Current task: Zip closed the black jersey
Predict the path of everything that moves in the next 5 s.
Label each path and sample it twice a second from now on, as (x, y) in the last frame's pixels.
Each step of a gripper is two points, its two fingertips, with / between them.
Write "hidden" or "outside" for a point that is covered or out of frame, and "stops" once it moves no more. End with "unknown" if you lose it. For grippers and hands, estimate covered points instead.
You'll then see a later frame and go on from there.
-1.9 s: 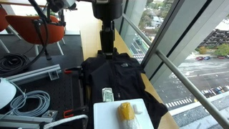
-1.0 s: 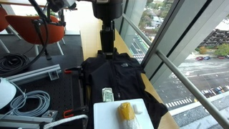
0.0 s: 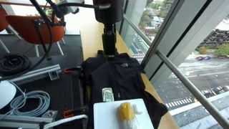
gripper: (112, 60)/(112, 45) (116, 66)/(114, 51) (117, 74)/(113, 60) (122, 89)/(118, 74) (123, 99)/(119, 85) (123, 98)/(119, 85) (123, 99)/(119, 86) (123, 97)/(119, 85) (122, 98)/(118, 85) (121, 96)/(119, 90) (119, 94)/(119, 93)

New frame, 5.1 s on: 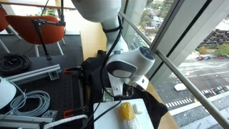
gripper: (119, 94)/(119, 93) (120, 93)/(119, 92) (117, 91)/(117, 90) (116, 83)/(115, 83) (113, 77)/(112, 76) (111, 70)/(110, 69) (109, 62)/(109, 61) (106, 55)/(106, 54) (104, 51)/(104, 50) (103, 49)/(103, 49) (102, 47)/(102, 47)

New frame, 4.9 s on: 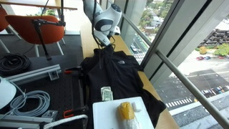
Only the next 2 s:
gripper: (102, 47)/(102, 47) (103, 47)/(100, 45) (111, 52)/(103, 45) (119, 68)/(111, 58) (125, 78)/(116, 64)

